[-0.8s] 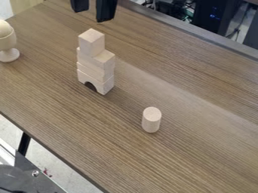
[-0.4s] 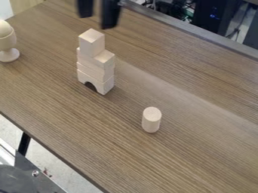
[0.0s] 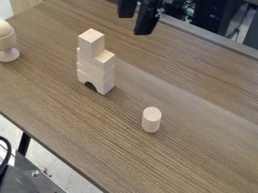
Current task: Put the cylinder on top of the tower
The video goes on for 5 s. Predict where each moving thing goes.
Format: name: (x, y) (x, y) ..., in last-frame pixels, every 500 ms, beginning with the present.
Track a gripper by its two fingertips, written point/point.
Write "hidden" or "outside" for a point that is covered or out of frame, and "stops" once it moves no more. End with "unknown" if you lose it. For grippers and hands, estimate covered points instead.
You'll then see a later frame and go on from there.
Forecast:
wooden cylinder: (152, 120) (152, 120) (152, 120) (152, 120) (152, 120) (152, 121) (152, 116) (159, 52) (132, 29) (114, 19) (106, 18)
black robot gripper: (126, 16)/(143, 33) (137, 49)/(151, 70) (142, 77)/(155, 101) (145, 86)/(159, 113) (149, 94)/(162, 121) (146, 105)/(158, 126) (146, 104)/(156, 120) (150, 41)/(164, 56) (123, 19)/(137, 33) (104, 9)/(119, 22) (96, 9)/(111, 21)

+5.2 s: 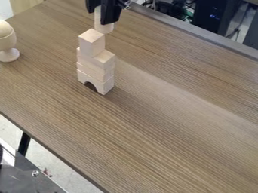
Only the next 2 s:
wooden cylinder: (104, 19) (98, 20) (93, 21) (92, 25) (92, 25)
black robot gripper: (94, 10)/(109, 23) (88, 12)/(103, 23) (82, 12)/(98, 23) (81, 11)/(102, 27) (77, 9)/(99, 26)

